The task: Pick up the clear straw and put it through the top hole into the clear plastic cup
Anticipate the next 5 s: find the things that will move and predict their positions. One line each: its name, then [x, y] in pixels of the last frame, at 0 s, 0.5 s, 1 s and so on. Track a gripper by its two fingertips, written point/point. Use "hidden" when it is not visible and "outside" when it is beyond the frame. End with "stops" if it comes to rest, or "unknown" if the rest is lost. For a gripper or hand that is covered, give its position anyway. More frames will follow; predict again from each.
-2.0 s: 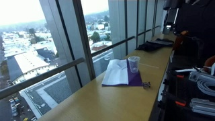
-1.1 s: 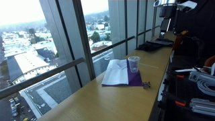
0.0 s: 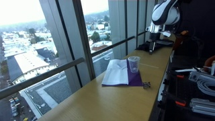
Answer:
clear straw: [149, 66] [149, 66] [149, 66] [149, 66] [149, 65] [151, 64] [155, 56] [159, 44] [154, 43] [148, 45] [149, 45]
gripper: [152, 52]/[151, 54] [150, 59]/[148, 62] [149, 63]/[147, 66] [148, 64]/[146, 66] [147, 65]/[146, 65] [147, 65]/[147, 65] [153, 58]/[153, 59] [156, 45]/[156, 45] [151, 46]/[150, 46] [145, 49]/[145, 48] [147, 48]/[146, 48]

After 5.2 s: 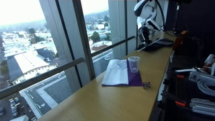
clear straw: [149, 45] [148, 48] [146, 50] [146, 50] [145, 50] [144, 50] [145, 51] [145, 52] [144, 53] [143, 54] [140, 57]
gripper: [148, 48]/[147, 47] [145, 51]/[144, 51] [144, 54]/[143, 53] [145, 53]/[144, 53] [142, 53]/[142, 52] [143, 54]/[142, 53] [144, 54]/[143, 54] [143, 56]/[143, 55] [142, 56]/[141, 55] [142, 57]/[141, 56] [140, 57]/[135, 54]

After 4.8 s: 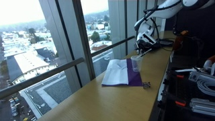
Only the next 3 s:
clear straw: [142, 55] [135, 60] [133, 60] stops
gripper: [142, 56]/[139, 55] [137, 59]/[129, 52] [138, 56]/[130, 49] [138, 55]/[130, 48] [141, 44]/[134, 39] [145, 39]/[140, 36] [143, 41]/[141, 41]

